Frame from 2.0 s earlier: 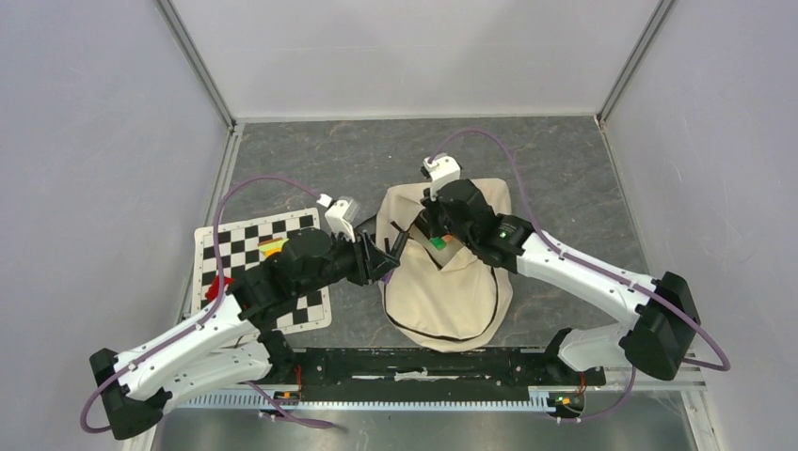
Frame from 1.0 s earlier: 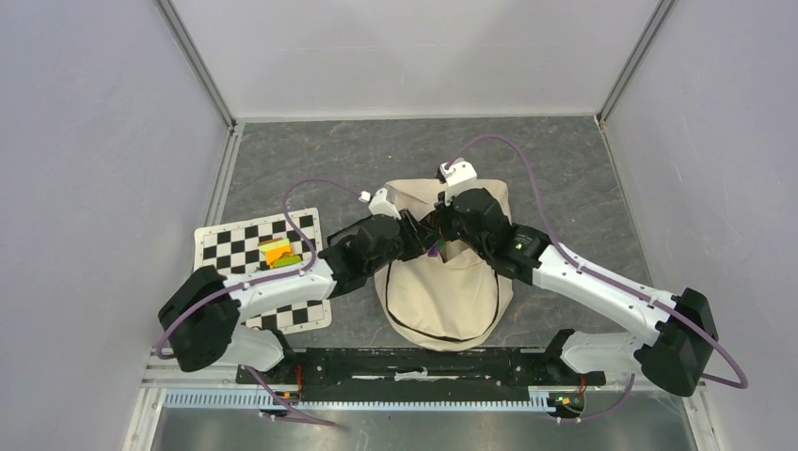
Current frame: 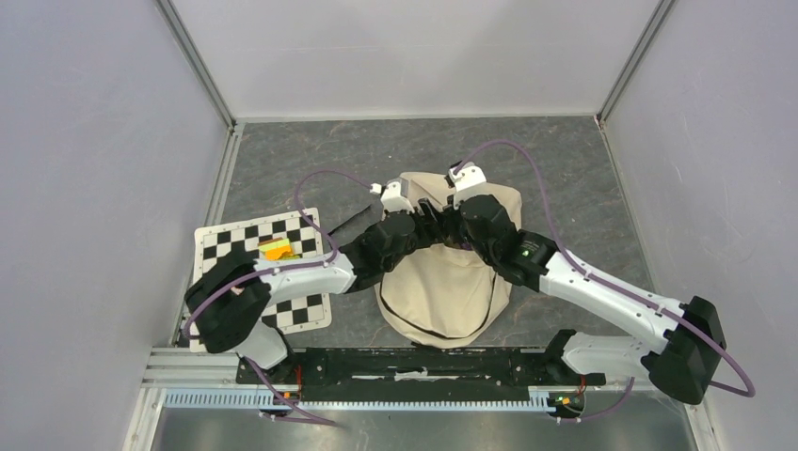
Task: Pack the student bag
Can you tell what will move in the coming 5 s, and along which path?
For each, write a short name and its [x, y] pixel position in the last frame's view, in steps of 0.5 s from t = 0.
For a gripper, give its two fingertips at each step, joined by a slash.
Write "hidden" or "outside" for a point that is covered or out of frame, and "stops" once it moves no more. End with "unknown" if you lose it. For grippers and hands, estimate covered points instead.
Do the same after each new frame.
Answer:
robot's left gripper: [432, 223]/[453, 219] [392, 231]/[421, 233] [387, 247]/[411, 247] [362, 258]/[387, 252] [358, 270]/[377, 265] [355, 274]/[373, 268] [355, 275]/[373, 268] [355, 274]/[373, 268] [359, 275]/[377, 269] [380, 250]/[405, 247] [394, 247]/[409, 248]
robot's right gripper: [448, 213]/[448, 213] [451, 231]/[451, 231] [453, 258]/[461, 254] [414, 231]/[437, 216] [384, 233]/[398, 221] [395, 237]/[403, 228] [399, 230]/[405, 223] [405, 233]/[408, 230] [413, 226]/[413, 226] [421, 225]/[421, 225] [422, 220]/[422, 220]

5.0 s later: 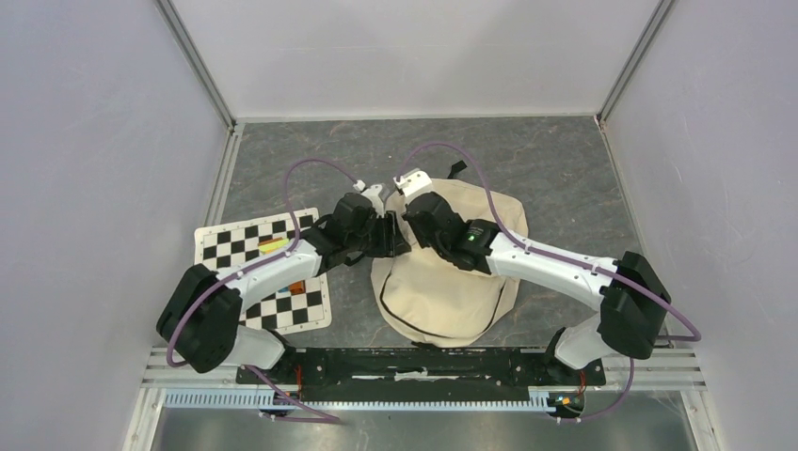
beige backpack: [448, 263] [450, 260] [450, 260] [450, 261] [450, 261] [450, 262] [449, 263] [442, 264] [427, 263] [421, 263] [420, 264]
robot's left gripper: [396, 247]/[409, 247] [407, 244]/[407, 244] [405, 244]/[405, 244] [389, 246]/[403, 246] [393, 232]/[417, 229] [414, 230]/[414, 230] [409, 229]/[409, 229] [391, 231]/[391, 231] [371, 229]/[371, 229] [366, 232]/[368, 231] [319, 217]/[350, 213]
robot's right gripper: [422, 221]/[422, 221] [437, 226]/[437, 226] [443, 225]/[443, 225] [449, 238]/[449, 238] [445, 237]/[445, 237] [445, 237]/[445, 237] [451, 229]/[451, 229] [472, 247]/[472, 247] [482, 245]/[482, 245] [479, 247]/[485, 245] [482, 234]/[518, 224]

